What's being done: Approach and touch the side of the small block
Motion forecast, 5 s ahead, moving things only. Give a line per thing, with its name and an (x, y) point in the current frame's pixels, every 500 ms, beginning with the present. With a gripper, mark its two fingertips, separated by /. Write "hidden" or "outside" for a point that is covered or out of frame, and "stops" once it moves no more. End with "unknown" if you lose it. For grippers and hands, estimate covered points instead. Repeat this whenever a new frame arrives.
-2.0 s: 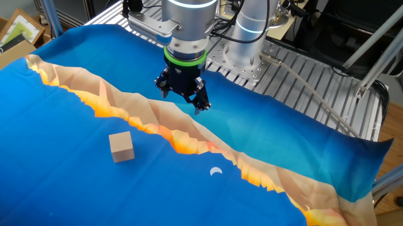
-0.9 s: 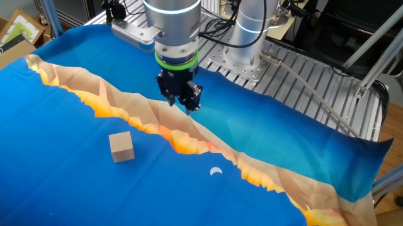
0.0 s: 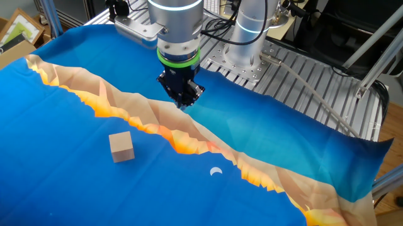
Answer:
black two-finger gripper: (179, 109)/(182, 110) (180, 109)/(184, 110) (179, 112)/(182, 113) (173, 118)/(176, 119) (173, 118)/(176, 119) (169, 121)/(172, 122) (150, 135)/(153, 136) (149, 136)/(152, 138) (149, 136)/(152, 137) (149, 136)/(152, 137) (151, 134)/(154, 136)

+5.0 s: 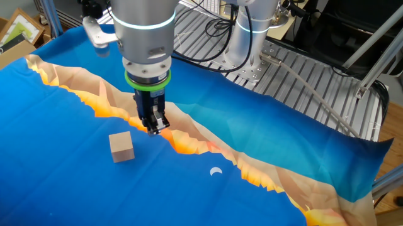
black two-finger gripper: (151, 134)/(154, 136) (150, 134)/(152, 137) (129, 152)/(131, 155) (119, 162)/(120, 165) (119, 162)/(120, 165) (123, 155)/(125, 158) (123, 154)/(124, 157) (124, 152)/(125, 155) (125, 153)/(126, 156) (127, 154)/(128, 157) (127, 156)/(128, 160)

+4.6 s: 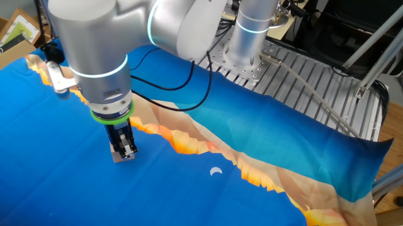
black two-finger gripper: (127, 154)/(128, 157) (127, 157)/(128, 160) (127, 161)/(129, 164) (128, 164)/(129, 167) (128, 163)/(130, 166) (128, 164)/(130, 167) (127, 165)/(128, 168) (127, 165)/(128, 169) (126, 166)/(128, 169) (126, 166)/(127, 169) (125, 160)/(128, 174)

